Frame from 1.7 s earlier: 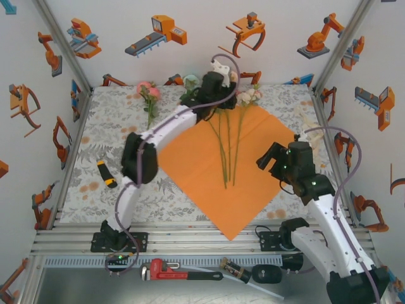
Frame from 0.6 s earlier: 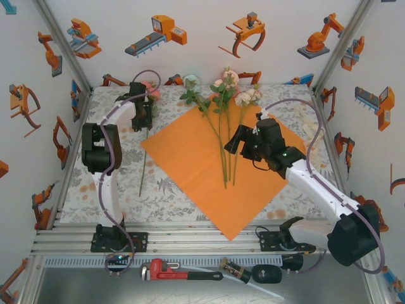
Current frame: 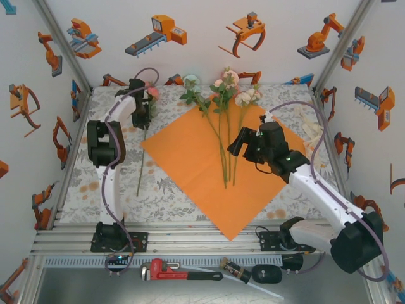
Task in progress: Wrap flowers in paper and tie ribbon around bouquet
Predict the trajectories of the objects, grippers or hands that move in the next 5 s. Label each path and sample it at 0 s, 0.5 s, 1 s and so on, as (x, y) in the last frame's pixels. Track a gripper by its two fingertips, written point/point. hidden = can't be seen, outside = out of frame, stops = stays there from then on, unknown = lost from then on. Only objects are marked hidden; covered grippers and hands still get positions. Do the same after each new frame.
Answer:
pink flower stem: (146, 123) (176, 115) (206, 107) (233, 100) (234, 106) (235, 112) stops
robot's left gripper: (144, 120)/(148, 120) (133, 112)/(133, 112) (194, 71)/(194, 71) (234, 95)/(234, 95) (235, 102)/(235, 102) (230, 107)/(233, 106) (224, 97)/(231, 96) (168, 140)/(178, 137) (167, 179)/(178, 169) (178, 184)/(192, 176) (183, 188)/(195, 182)
robot's right gripper: (235, 139)/(250, 145) (236, 138)/(250, 143) (237, 133)/(250, 137) (247, 144)/(262, 147) (247, 145)/(262, 149) (247, 146)/(262, 149) (250, 147)/(266, 152) (268, 173)/(281, 184) (261, 190)/(270, 200) (262, 189)/(262, 189) (261, 181)/(261, 181)

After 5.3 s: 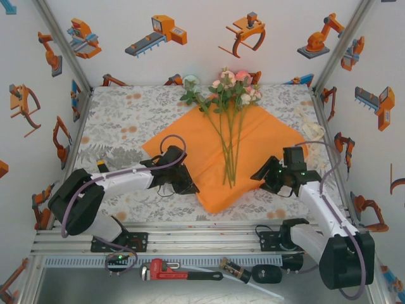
orange wrapping paper: (223, 154) (227, 153) (228, 153) (228, 152) (227, 149) (226, 147) stops
robot's left gripper: (192, 182)/(195, 181) (198, 170)/(198, 170) (197, 168)/(197, 168) (196, 168)/(196, 168) (189, 149)/(199, 152) (195, 159)/(205, 178) (201, 168)/(201, 168) (194, 165)/(194, 165) (187, 168)/(194, 180) (191, 176)/(191, 176) (190, 168)/(196, 179)
robot's right gripper: (259, 171)/(267, 179) (255, 161)/(269, 154) (230, 212)/(232, 186) (223, 201)/(224, 199) (226, 175)/(226, 175) (218, 170)/(218, 170) (222, 185)/(232, 166) (226, 182)/(230, 177) (234, 172)/(234, 172) (238, 171)/(238, 171) (237, 166)/(237, 166)

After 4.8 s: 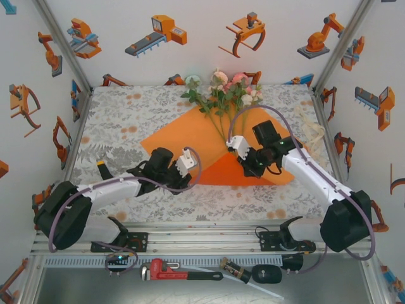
orange wrapping paper: (227, 144) (226, 144) (221, 158) (225, 161) stops
pink flower stem: (235, 116) (234, 116) (231, 126) stops
peach flower stem: (224, 112) (223, 112) (219, 123) stops
white flower stem: (244, 123) (244, 123) (242, 132) stops
robot's left gripper: (189, 173)/(193, 181) (196, 170)/(201, 179) (197, 188)/(199, 192) (197, 179)/(206, 191) (203, 172)/(211, 181) (203, 164)/(212, 172) (206, 156)/(216, 165) (215, 182)/(220, 187) (218, 181)/(223, 187) (213, 174)/(220, 181) (215, 175)/(222, 183)
robot's right gripper: (239, 169)/(239, 169) (237, 166)/(237, 166) (236, 184)/(236, 184) (237, 173)/(239, 171) (244, 169)/(253, 162) (232, 172)/(241, 172) (251, 178)/(261, 180) (267, 180)/(277, 186) (237, 179)/(246, 181) (262, 188)/(272, 193) (247, 169)/(258, 171)

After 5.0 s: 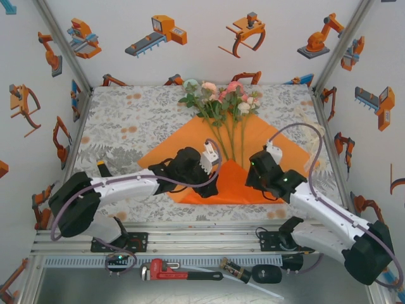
orange wrapping paper: (225, 161) (225, 161) (226, 161) (227, 160) (229, 160) (232, 160) (234, 160) (239, 160) (242, 160) stops
robot's left gripper: (215, 175)/(222, 183) (152, 148)/(162, 144) (126, 158)/(138, 150) (145, 156)/(154, 149) (164, 170)/(173, 163) (167, 161)/(169, 159) (170, 155)/(171, 154) (184, 136)/(185, 135) (197, 134)/(198, 133) (204, 133)/(205, 133) (198, 142)/(198, 142)
robot's right gripper: (252, 171)/(263, 174) (227, 164)/(241, 161) (227, 162)/(240, 160) (228, 164)/(241, 162) (229, 166)/(242, 164) (222, 170)/(227, 169) (219, 184)/(222, 183) (217, 186)/(221, 184) (219, 182)/(229, 179) (217, 187)/(225, 184) (225, 178)/(227, 178)

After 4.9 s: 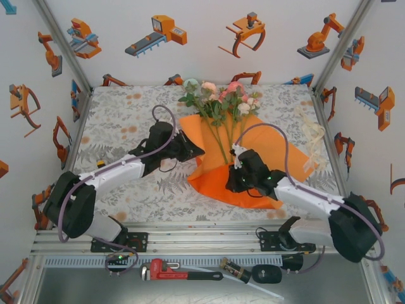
robot's left gripper: (198, 143)/(198, 142) (199, 136)/(200, 136) (212, 131)/(212, 130) (219, 128)/(219, 128) (222, 135)/(227, 130) (196, 120)/(203, 119) (197, 131)/(202, 130) (182, 109)/(187, 108) (205, 118)/(208, 117) (181, 113)/(185, 111) (224, 127)/(230, 128)
robot's right gripper: (226, 178)/(229, 177) (216, 188)/(218, 187) (216, 190)/(221, 188) (219, 186)/(232, 181) (232, 180)/(232, 180) (230, 183)/(239, 183) (232, 169)/(241, 168) (213, 176)/(216, 176) (221, 168)/(226, 168) (218, 174)/(225, 175) (307, 155)/(317, 170)

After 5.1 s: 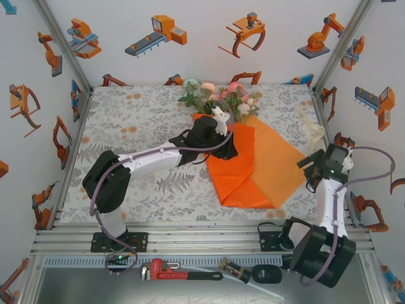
orange wrapping paper: (248, 161) (248, 161) (246, 160) (246, 160) (247, 159) (242, 157) (233, 155) (231, 153) (228, 151) (225, 149) (223, 152)
robot's left gripper: (232, 140)/(239, 143) (229, 143)/(242, 154) (230, 143)/(243, 154) (232, 151)/(243, 159) (239, 164)/(246, 169) (237, 164)/(244, 169) (238, 163)/(245, 167) (223, 146)/(234, 148) (196, 140)/(207, 140) (197, 146)/(207, 145) (198, 146)/(208, 144)
robot's right gripper: (311, 163)/(320, 179) (300, 170)/(308, 183) (284, 156)/(290, 169) (276, 166)/(283, 179) (265, 176)/(272, 187) (261, 175)/(265, 179) (246, 173)/(247, 173) (248, 170)/(248, 170) (243, 163)/(243, 163) (223, 161)/(224, 161) (211, 173)/(216, 172)

